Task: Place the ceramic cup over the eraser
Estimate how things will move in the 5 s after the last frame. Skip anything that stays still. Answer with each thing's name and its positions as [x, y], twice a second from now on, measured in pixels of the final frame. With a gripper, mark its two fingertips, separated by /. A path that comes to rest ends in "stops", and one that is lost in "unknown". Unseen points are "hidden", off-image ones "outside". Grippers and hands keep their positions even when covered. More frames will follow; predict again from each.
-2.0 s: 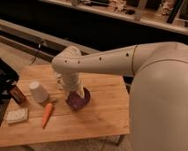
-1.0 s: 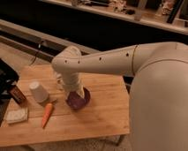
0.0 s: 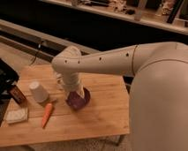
robot's right gripper: [64, 99]/[83, 97] [63, 99]/[82, 96] [48, 101]/[66, 92] [28, 101]/[46, 86] [17, 92]/[35, 79] [17, 87]/[35, 75] [20, 87]/[37, 76] [24, 89]/[41, 78] [26, 95]/[43, 84] [23, 98]/[39, 86] [26, 97]/[42, 85]

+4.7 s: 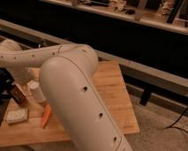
white ceramic cup: [39, 93] [39, 92] [38, 92] [39, 93] [40, 92] [40, 91] [33, 86] [22, 81] [11, 83] [4, 87] hidden
robot's right gripper: [24, 97]/[40, 85] [26, 97]/[42, 85] [24, 97]/[39, 85] [32, 93]/[37, 90] [34, 91]/[35, 90] [36, 90]/[37, 89] [30, 86]/[31, 85] [17, 77]/[19, 76] [1, 83]/[3, 81] outside outside

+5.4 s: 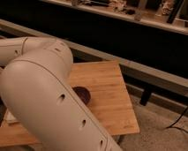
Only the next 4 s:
white ceramic cup: hidden hidden [15, 91] [19, 95] [19, 95] [19, 95] [18, 94] stops
robot's right gripper: outside outside [7, 88]/[8, 87] [11, 95]/[14, 92] [5, 100]/[19, 87] [2, 102]/[21, 85] [2, 101]/[21, 84] [8, 94]/[26, 76] [9, 95]/[27, 77]

